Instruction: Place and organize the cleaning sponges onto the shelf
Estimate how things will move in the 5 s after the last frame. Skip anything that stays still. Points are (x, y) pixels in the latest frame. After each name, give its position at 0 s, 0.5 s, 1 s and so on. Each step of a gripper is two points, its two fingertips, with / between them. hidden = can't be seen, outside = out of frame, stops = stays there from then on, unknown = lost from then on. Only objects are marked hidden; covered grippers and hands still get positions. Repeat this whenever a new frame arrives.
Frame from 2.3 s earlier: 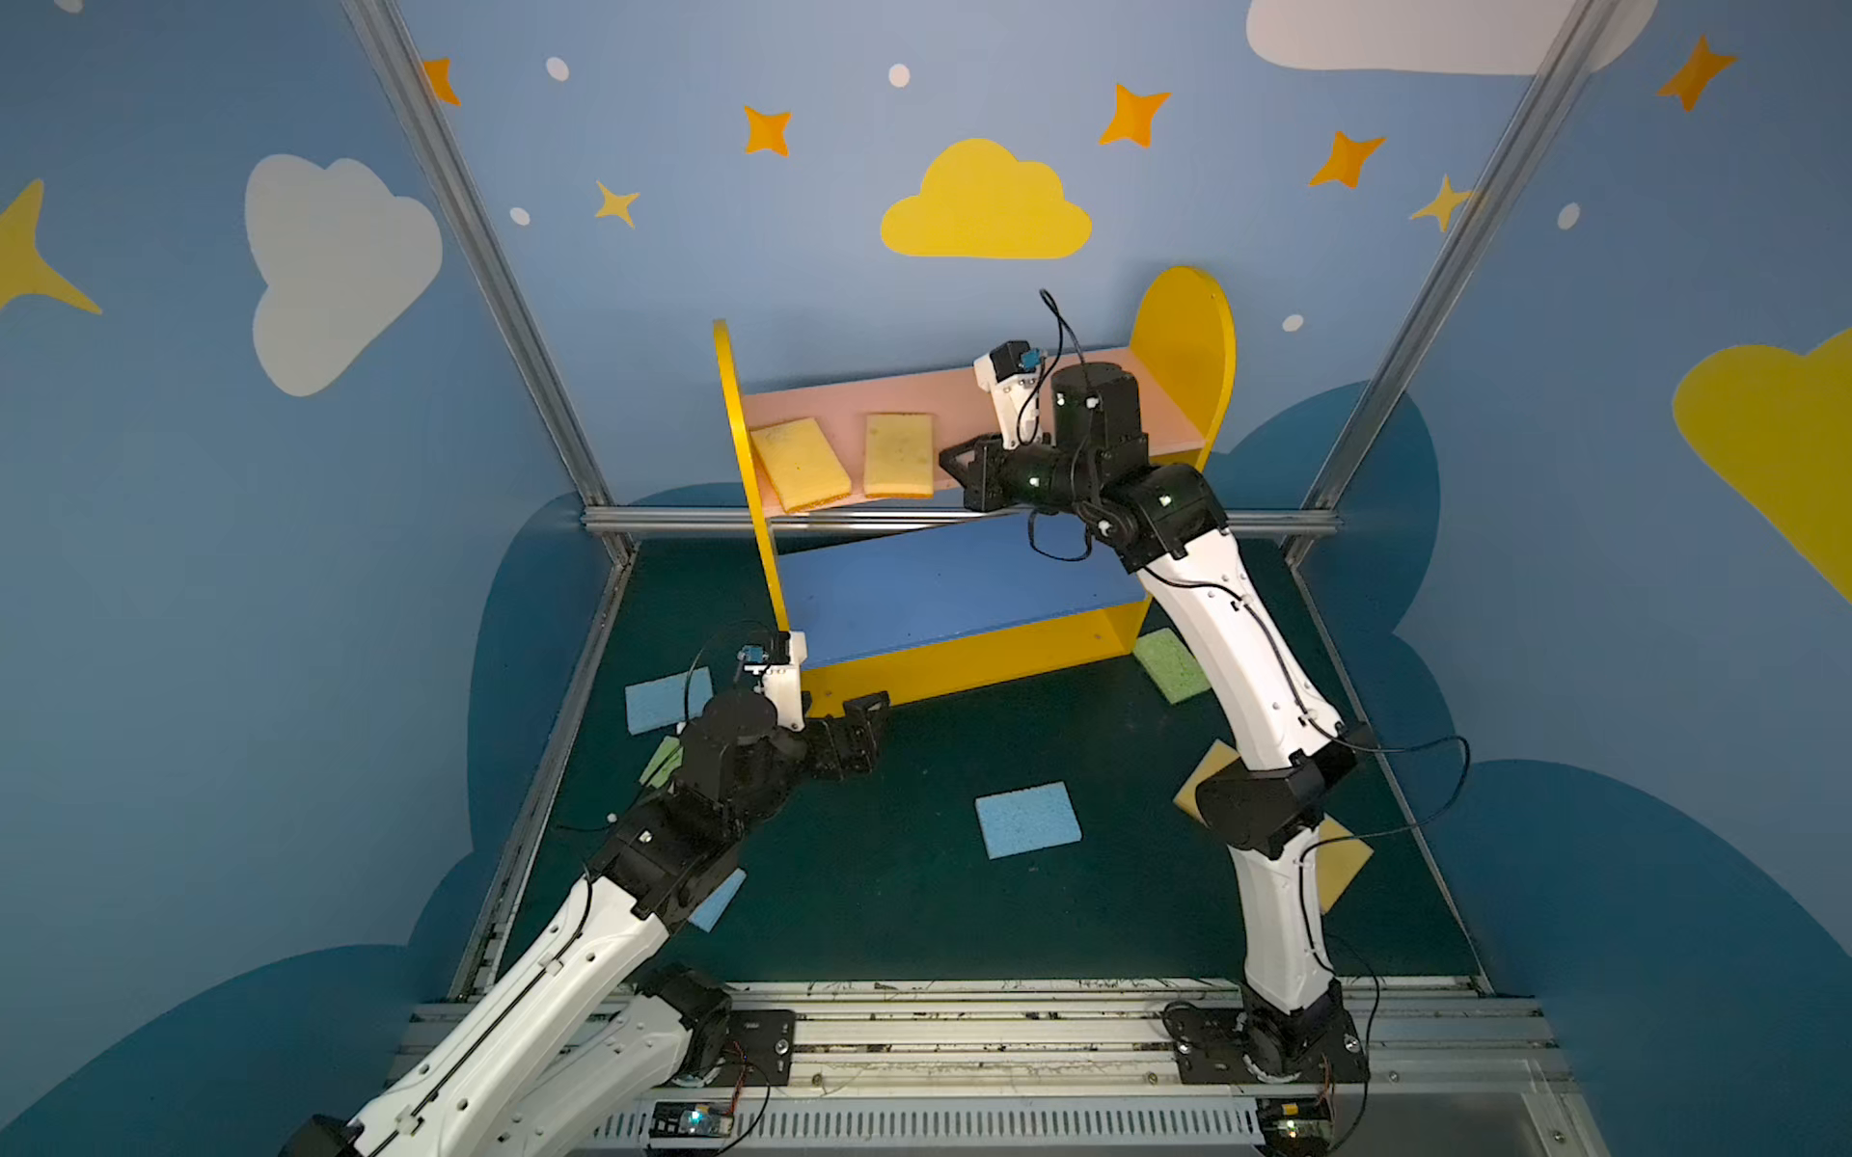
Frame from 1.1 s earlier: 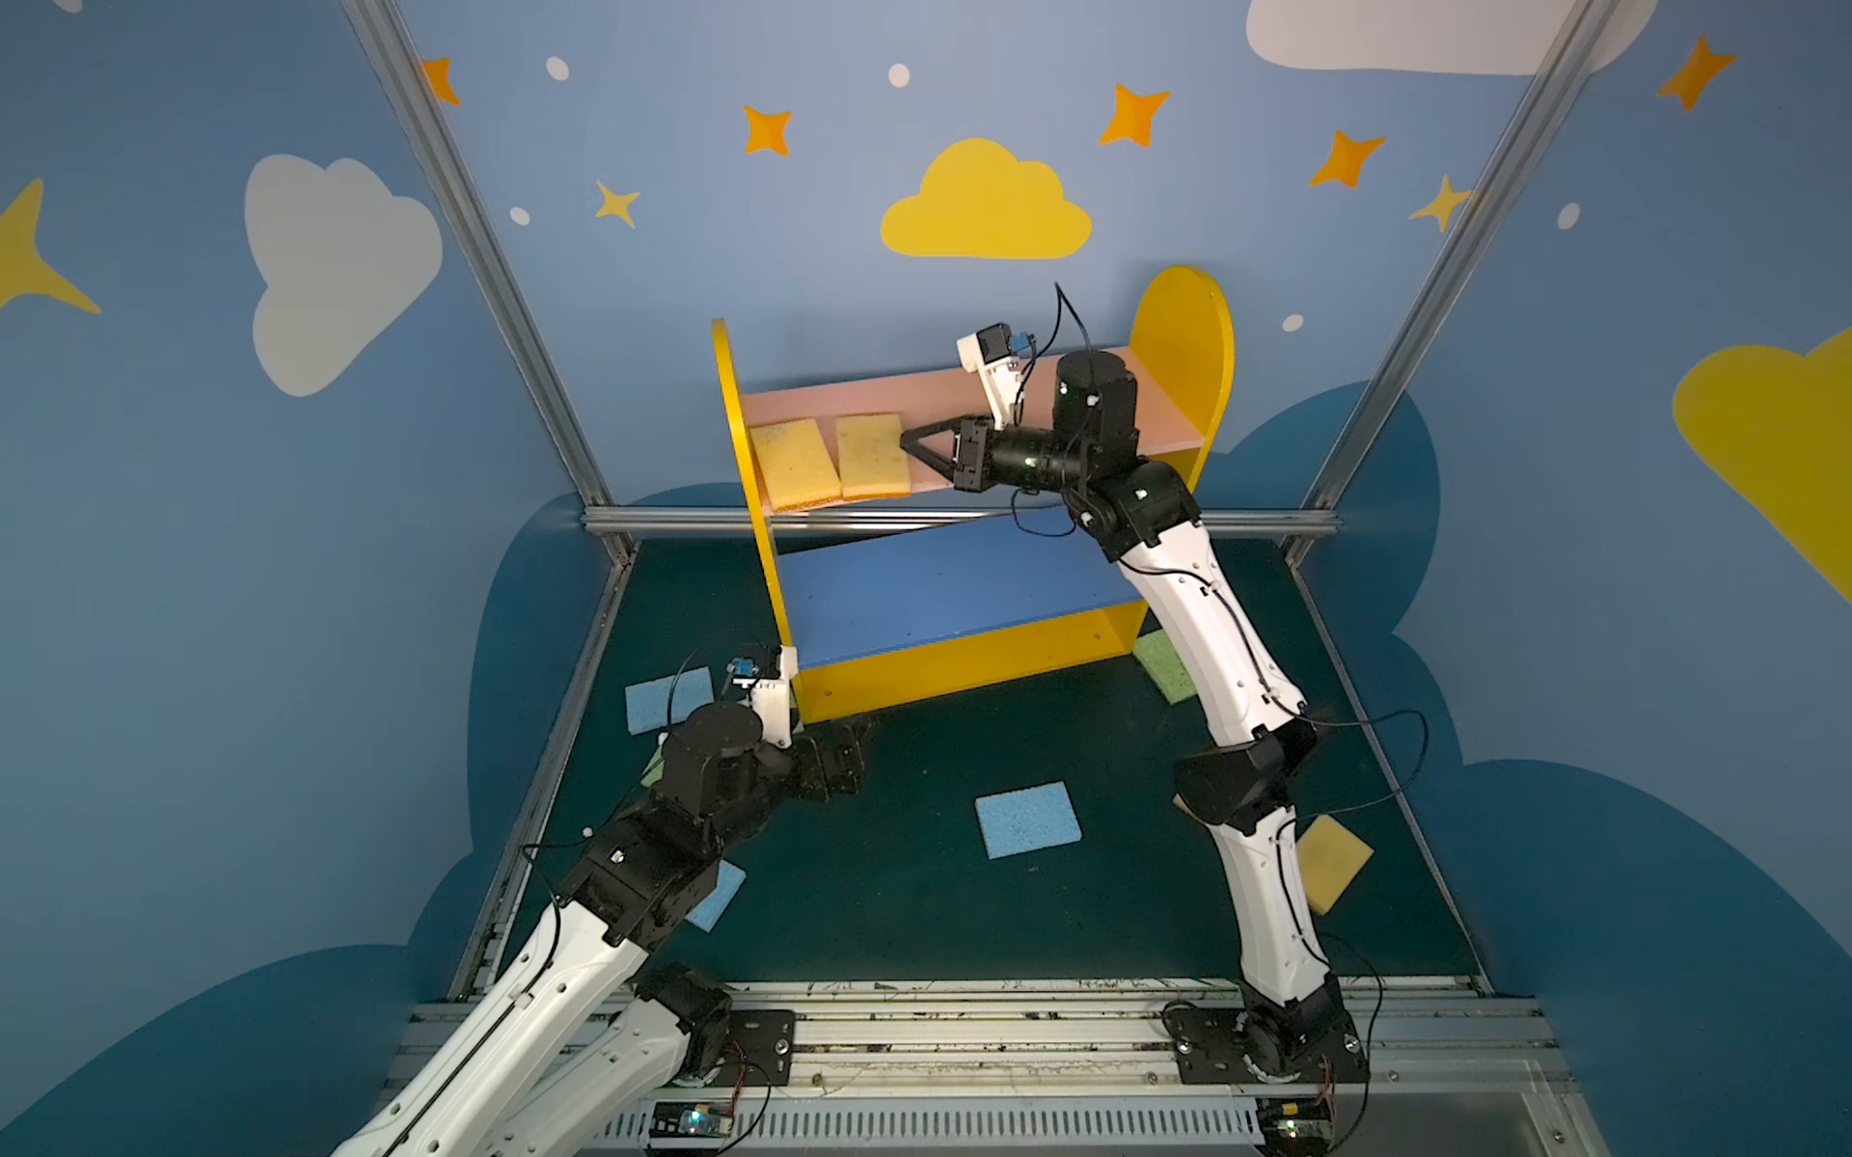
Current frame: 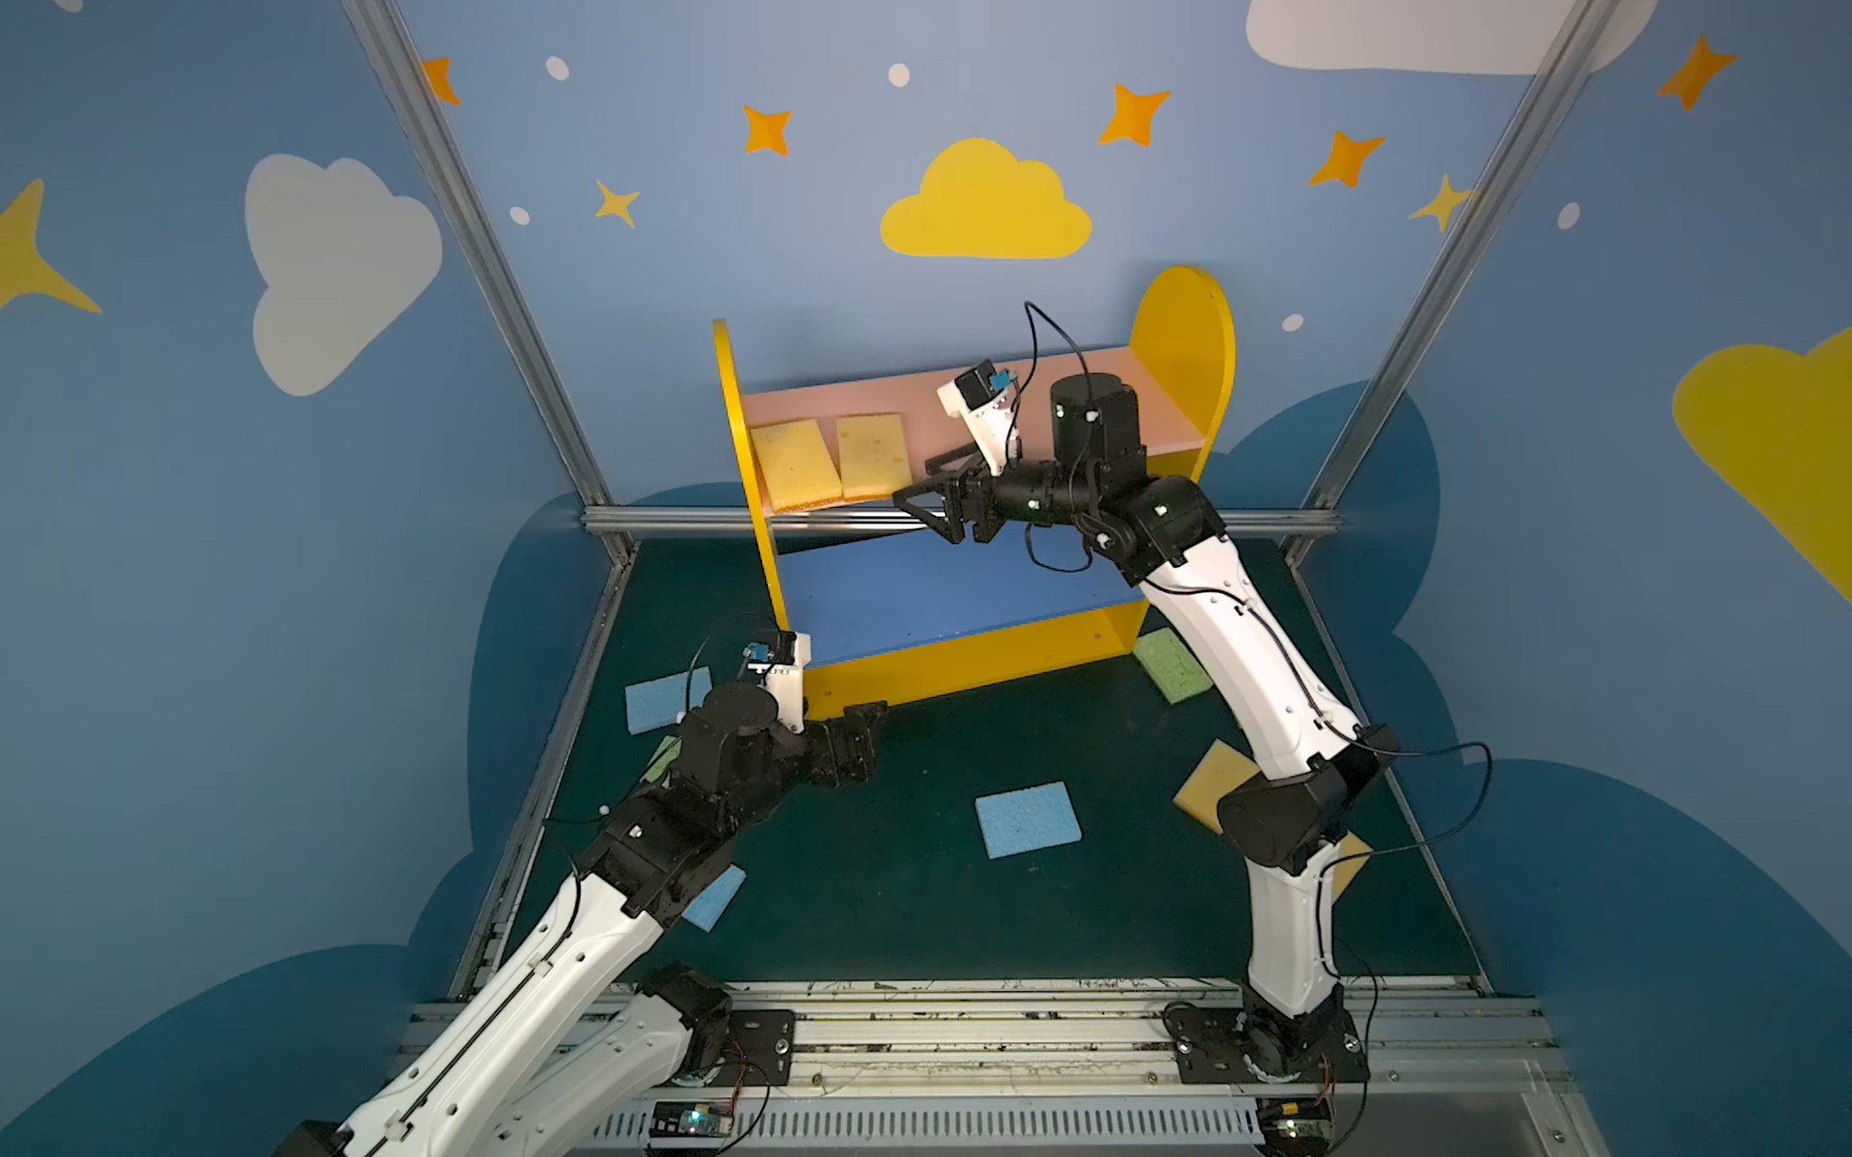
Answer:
robot's left gripper: (809, 701)/(883, 707) (809, 699)/(883, 707) (809, 699)/(882, 707) (809, 698)/(882, 705) (806, 697)/(880, 704) (804, 696)/(878, 703) (803, 696)/(877, 704) (804, 697)/(878, 704) (805, 697)/(879, 704) (807, 697)/(880, 706) (870, 706)/(939, 721)
robot's right gripper: (899, 494)/(930, 469) (905, 482)/(935, 460) (904, 471)/(934, 450) (900, 459)/(933, 438) (878, 461)/(909, 441) (876, 470)/(903, 453) (876, 473)/(907, 452) (884, 462)/(914, 444) (867, 460)/(895, 443) (873, 454)/(901, 438) (1006, 546)/(1046, 536)

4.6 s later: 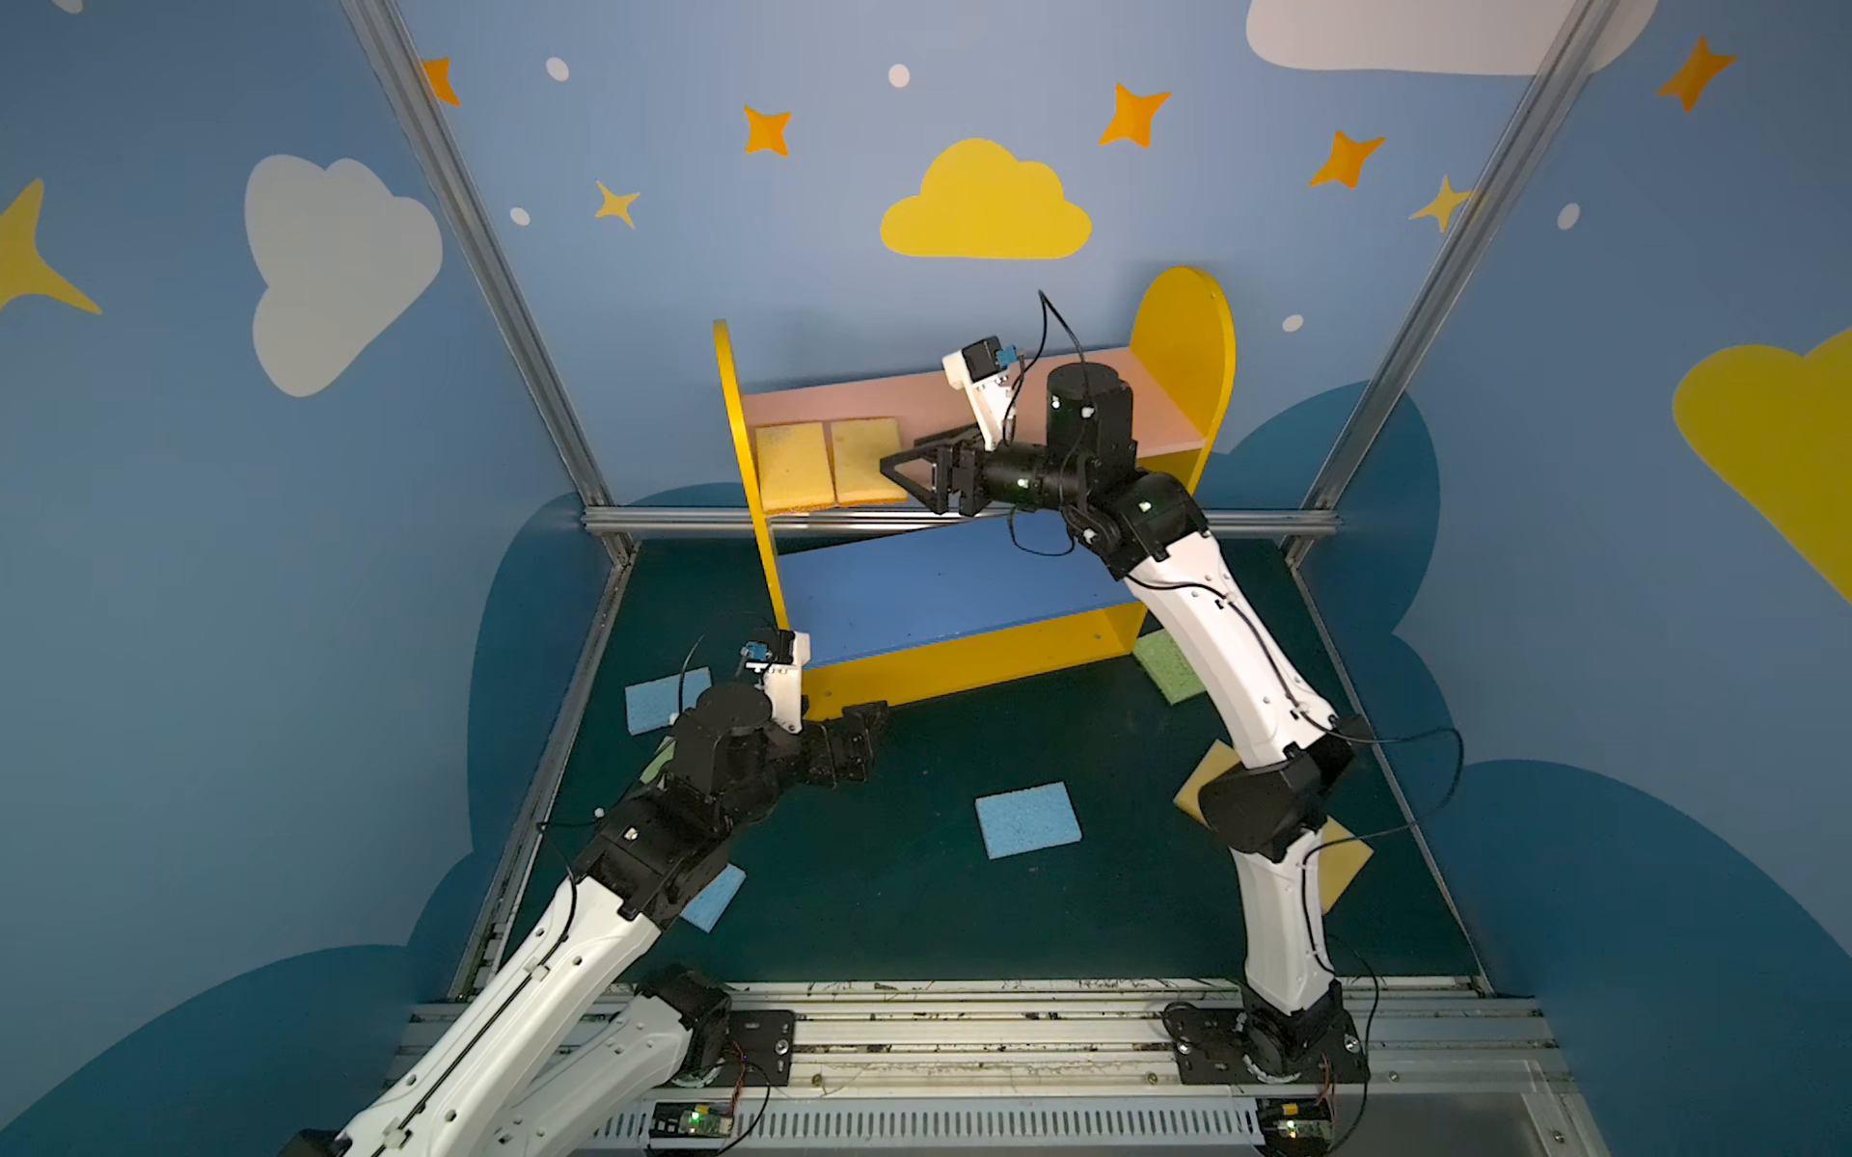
yellow sponge: (1218, 787) (1218, 787) (1218, 787) (1215, 784) (1198, 780) (1138, 774) (1091, 769) (1090, 768) (1088, 767) (1086, 754) (1076, 665)
robot's left gripper: (810, 698)/(883, 706) (889, 713)/(958, 730) (929, 747)/(996, 769) (936, 768)/(1002, 788) (939, 771)/(1004, 789) (933, 770)/(998, 785) (931, 767)/(995, 781) (927, 775)/(990, 787) (922, 785)/(985, 796) (918, 779)/(982, 790) (893, 752)/(959, 770)
robot's right gripper: (886, 463)/(918, 448) (1054, 568)/(1097, 565) (1175, 715)/(1220, 750) (1191, 750)/(1233, 793) (1196, 766)/(1207, 776) (1131, 762)/(1131, 762) (1089, 736)/(1117, 750) (1098, 788)/(1125, 808) (1104, 795)/(1120, 807) (1110, 797)/(1110, 797) (1106, 701)/(1106, 701)

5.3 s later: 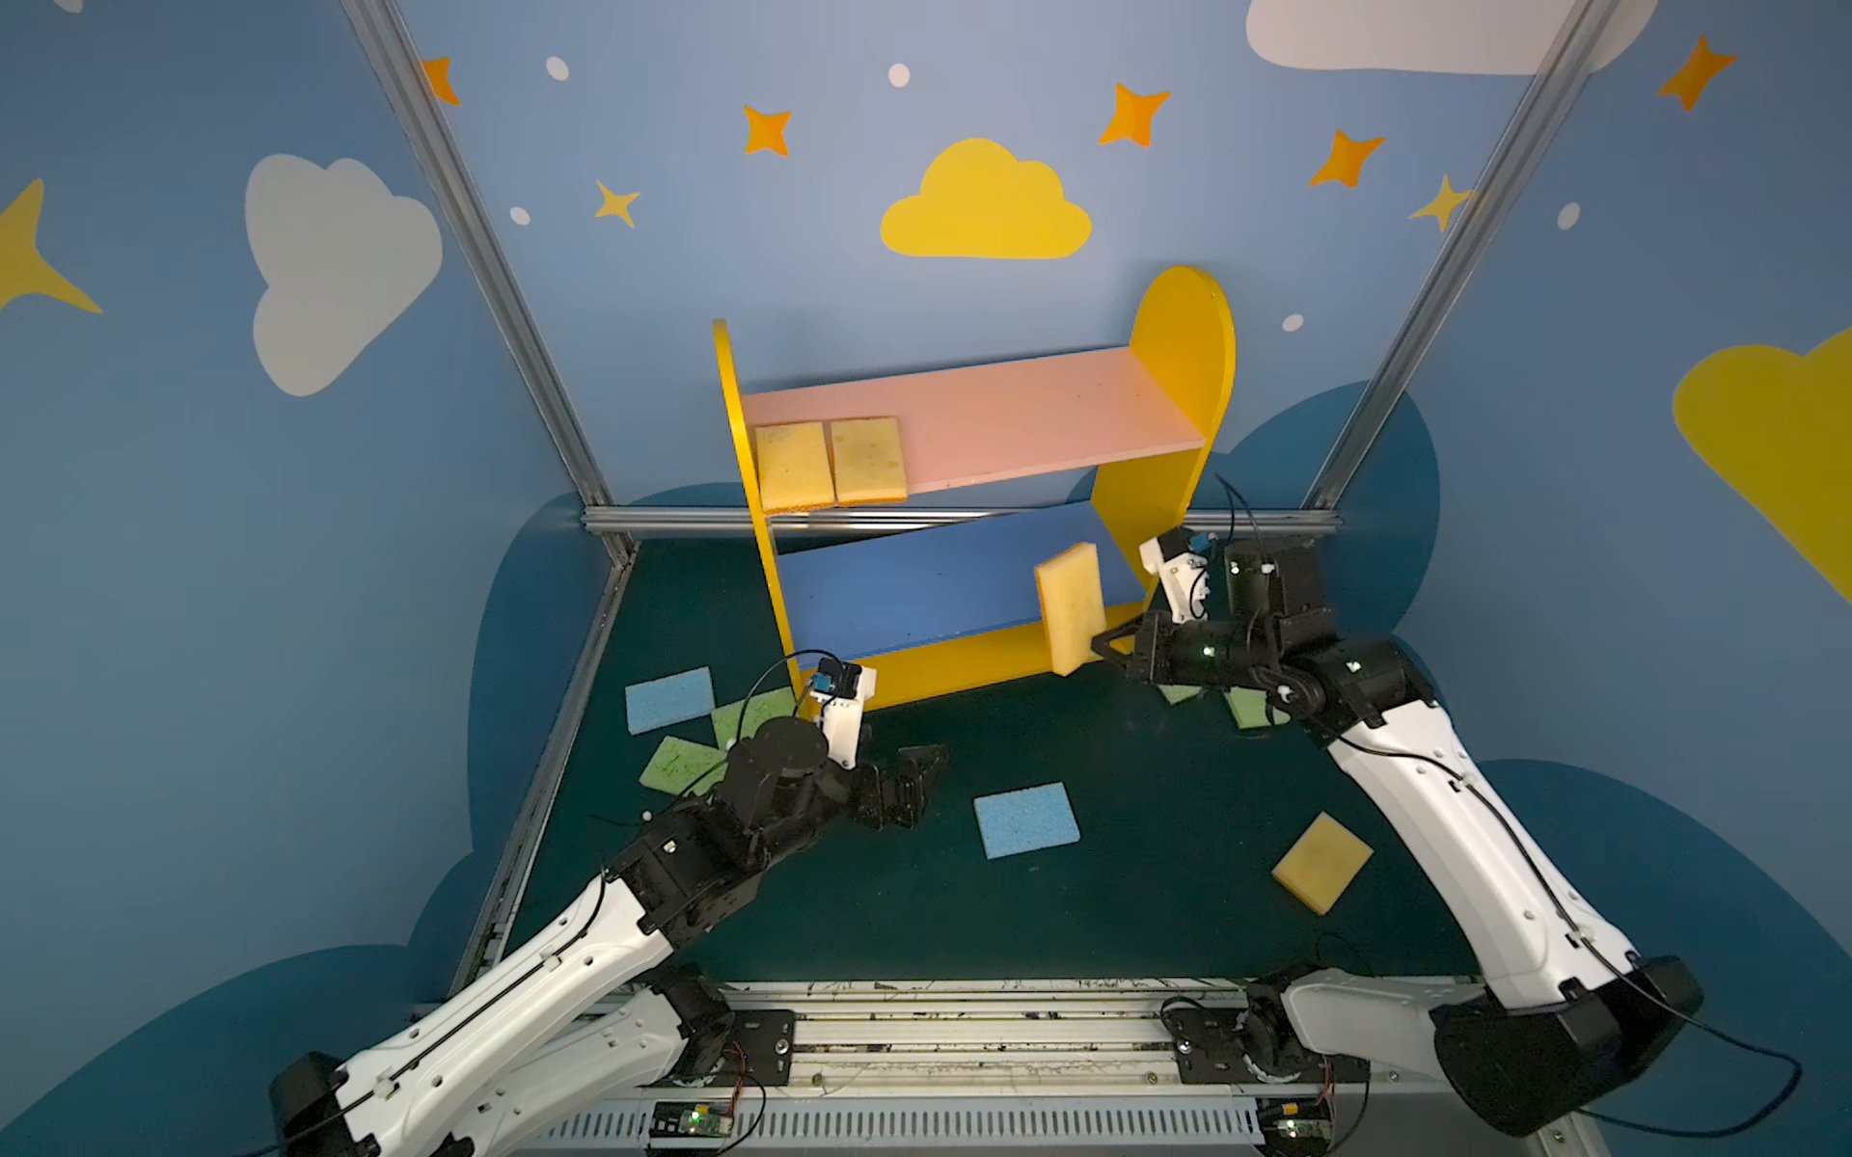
yellow sponge: (1071, 607) (1013, 463) (981, 443) (963, 423) (955, 418) (955, 422) (952, 422) (943, 419) (945, 415) stops
robot's left gripper: (872, 729)/(942, 750) (837, 704)/(910, 721) (837, 717)/(907, 733) (836, 720)/(906, 735) stops
robot's right gripper: (1095, 641)/(1095, 641) (1039, 501)/(1039, 501) (999, 481)/(999, 481) (989, 455)/(989, 455) (974, 456)/(986, 459) (968, 455)/(991, 459) (956, 453)/(984, 453) (947, 447)/(987, 444) (936, 440)/(984, 434) (954, 436)/(976, 432) (969, 433)/(971, 433)

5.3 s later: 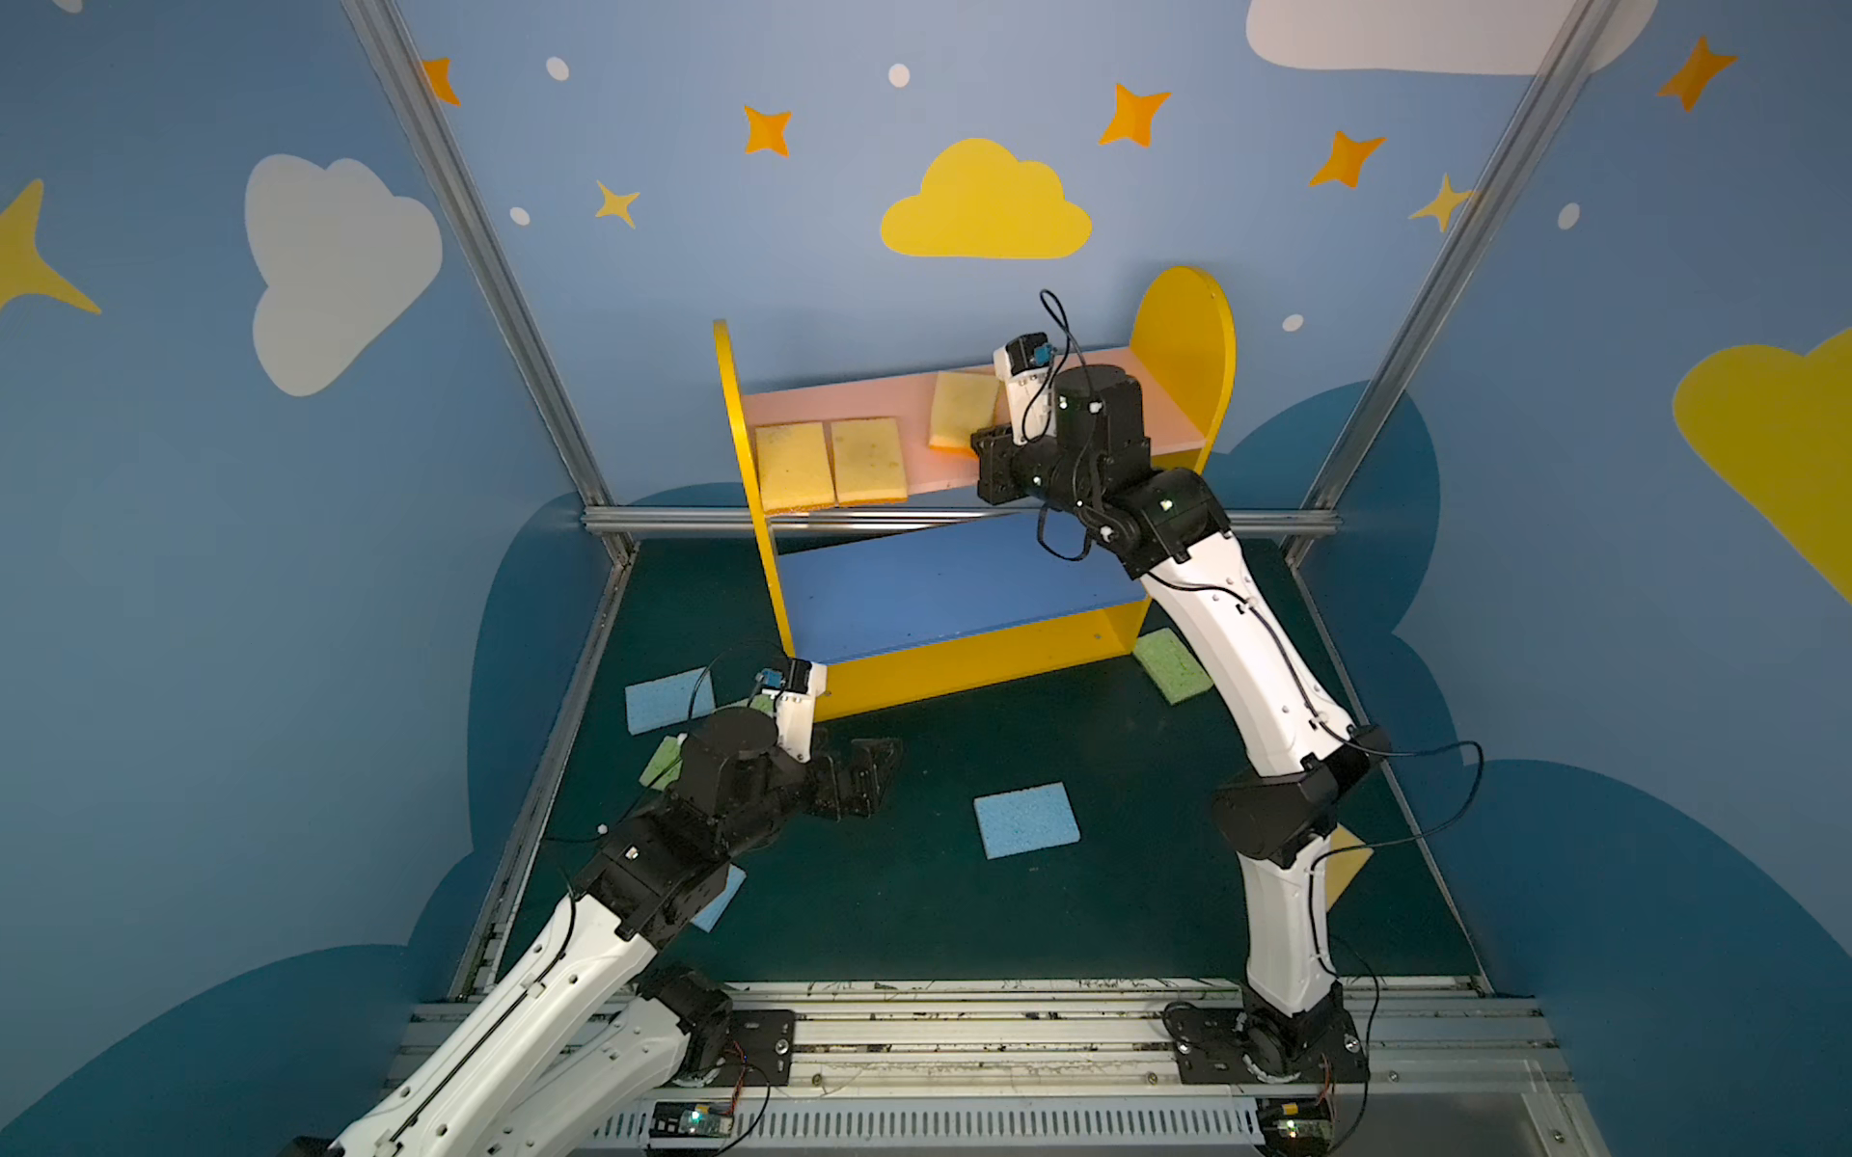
yellow sponge: (964, 411) (945, 428) (926, 445) stops
yellow sponge: (1323, 862) (1323, 862) (1323, 862) (1323, 862) (1323, 862) (1323, 862) (1323, 862) (1320, 865) (1189, 805) (1111, 769) (1111, 769)
robot's left gripper: (829, 732)/(898, 745) (830, 732)/(898, 745) (829, 733)/(897, 746) (828, 733)/(896, 746) (828, 728)/(897, 740) (853, 720)/(919, 733) (897, 778)/(959, 793) (920, 794)/(980, 808) (918, 791)/(978, 805) (942, 787)/(982, 797) (979, 780)/(1034, 795)
robot's right gripper: (977, 439)/(977, 439) (967, 460)/(967, 460) (952, 472)/(952, 472) (939, 480)/(967, 463) (957, 483)/(1001, 460) (1099, 568)/(1150, 568) (1249, 748)/(1297, 793) (1273, 807)/(1308, 863) (1139, 737)/(1165, 775) (1097, 728)/(1125, 751) (1130, 789)/(1155, 813)

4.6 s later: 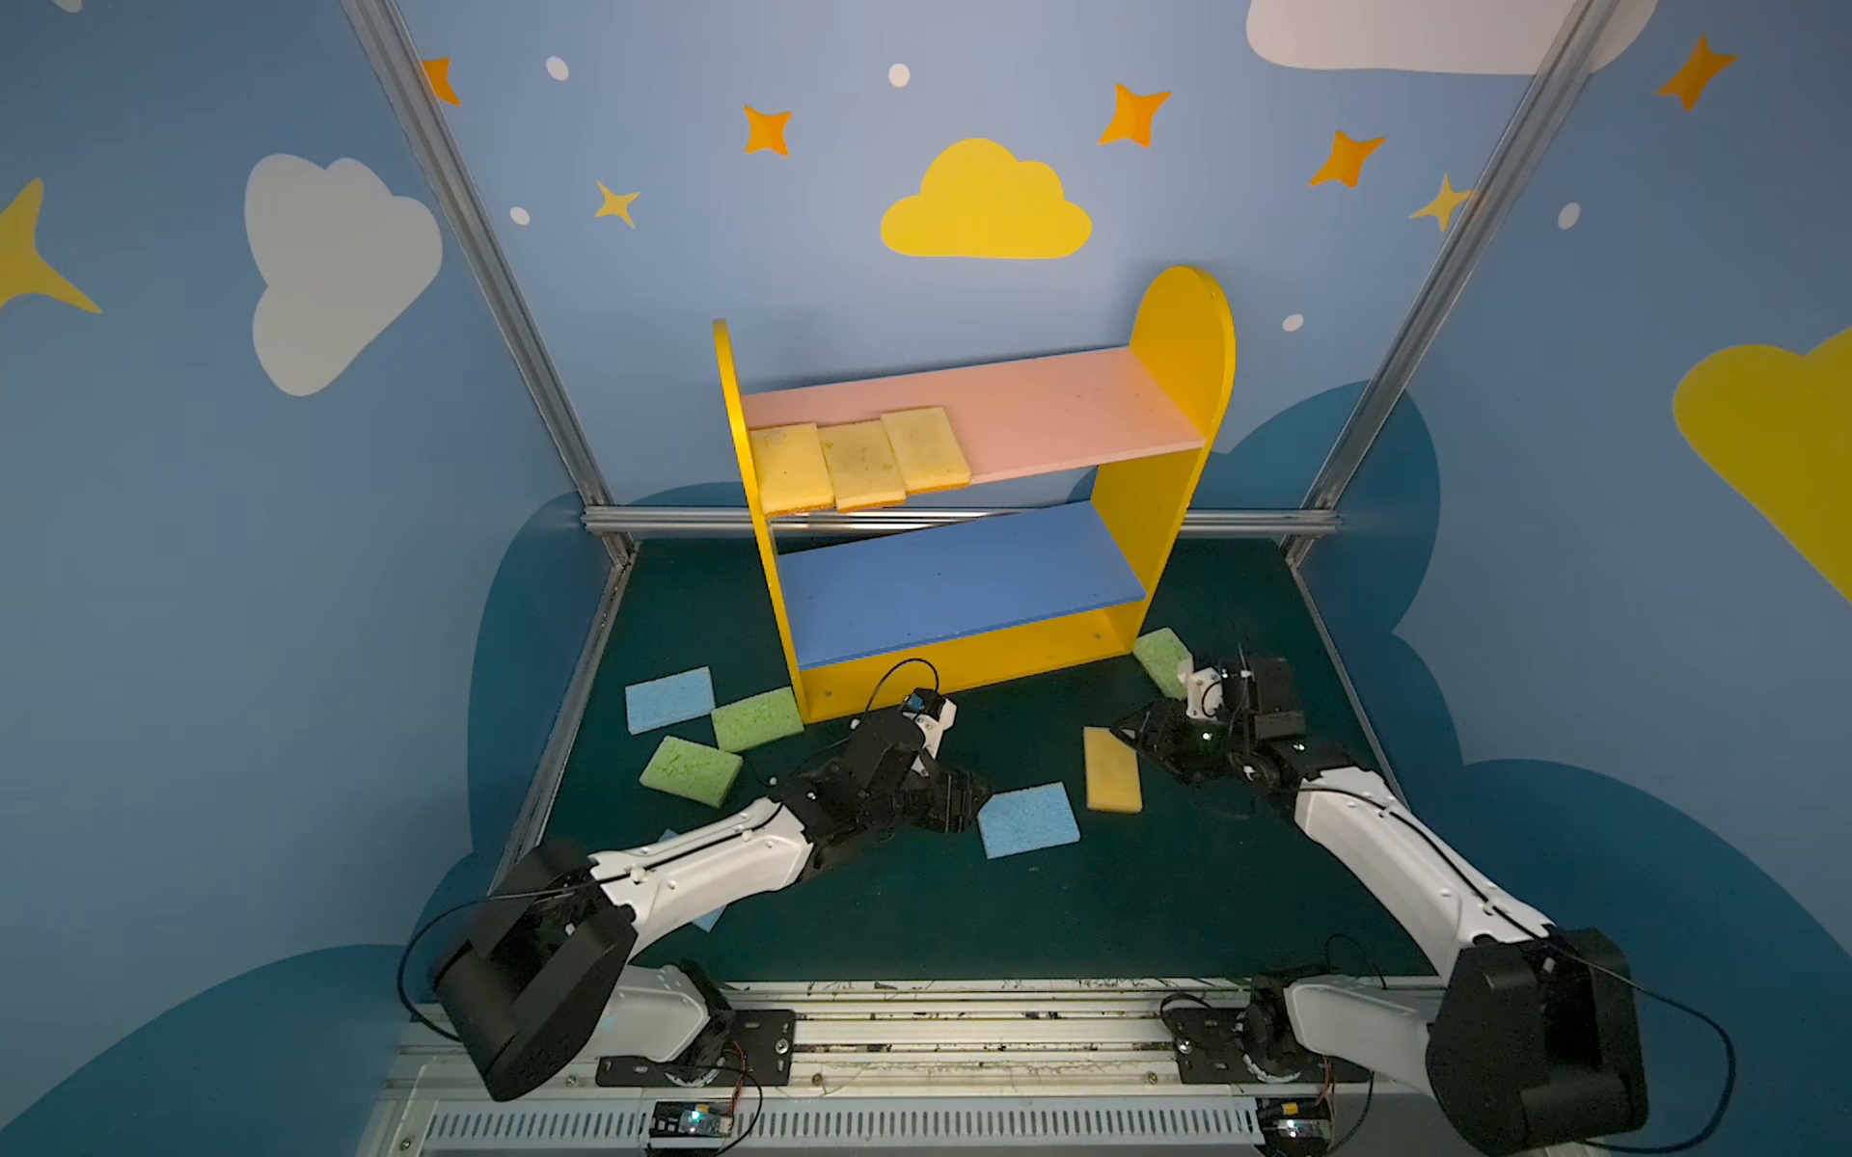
yellow sponge: (1111, 769) (1111, 769) (1111, 766) (1114, 755) (1107, 657) (1091, 518) (1043, 433) (1018, 408) stops
robot's left gripper: (952, 780)/(991, 790) (987, 786)/(1044, 801) (992, 791)/(1050, 806) (991, 784)/(1051, 803) (949, 766)/(1013, 791) (910, 758)/(977, 782) (898, 744)/(965, 763) stops
robot's right gripper: (1116, 729)/(1136, 744) (1129, 794)/(1154, 819) (1126, 799)/(1137, 812) (1135, 803)/(1135, 803) (1129, 704)/(1129, 704) (1118, 548)/(1118, 548) (1070, 461)/(1070, 462) (1038, 450)/(1038, 450) (1026, 441)/(1046, 449) (1021, 438)/(1060, 443) (1014, 426)/(1056, 429)

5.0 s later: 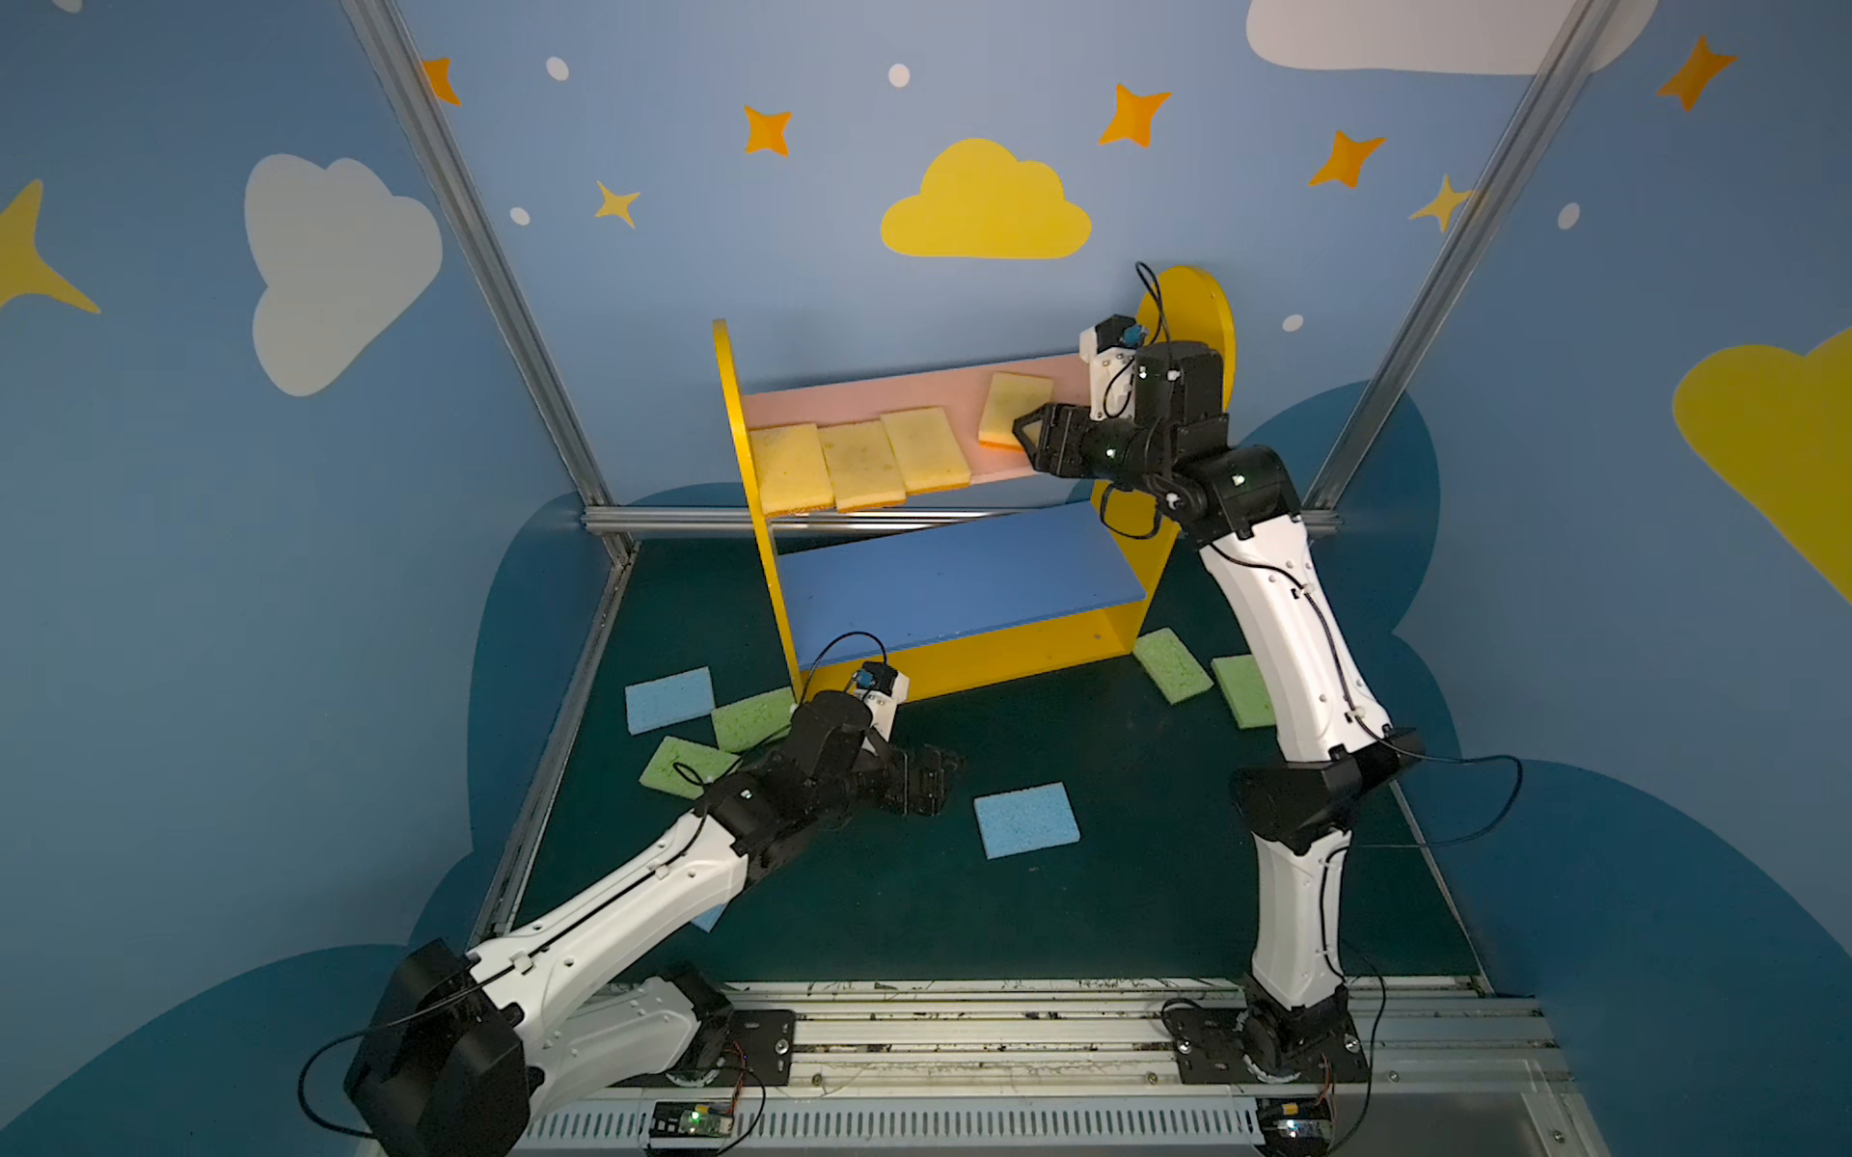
yellow sponge: (1016, 411) (1016, 411) (1016, 411) (1002, 425) (984, 437) stops
robot's left gripper: (898, 749)/(961, 763) (896, 747)/(959, 760) (896, 749)/(959, 762) (896, 749)/(959, 762) (896, 749)/(959, 762) (892, 746)/(956, 759) (879, 760)/(941, 772) (924, 830)/(965, 841) (975, 853)/(1002, 861) (987, 842)/(1011, 849) (982, 800)/(1007, 804)
robot's right gripper: (1016, 426)/(1058, 429) (1020, 435)/(1038, 434) (1044, 432)/(1048, 432) (1031, 445)/(1035, 444) (1002, 456)/(1015, 452) (996, 456)/(1034, 447) (1067, 488)/(1110, 482) (1083, 669)/(1106, 676) (1083, 739)/(1089, 743) (1063, 775)/(1063, 775) (1061, 805)/(1061, 805)

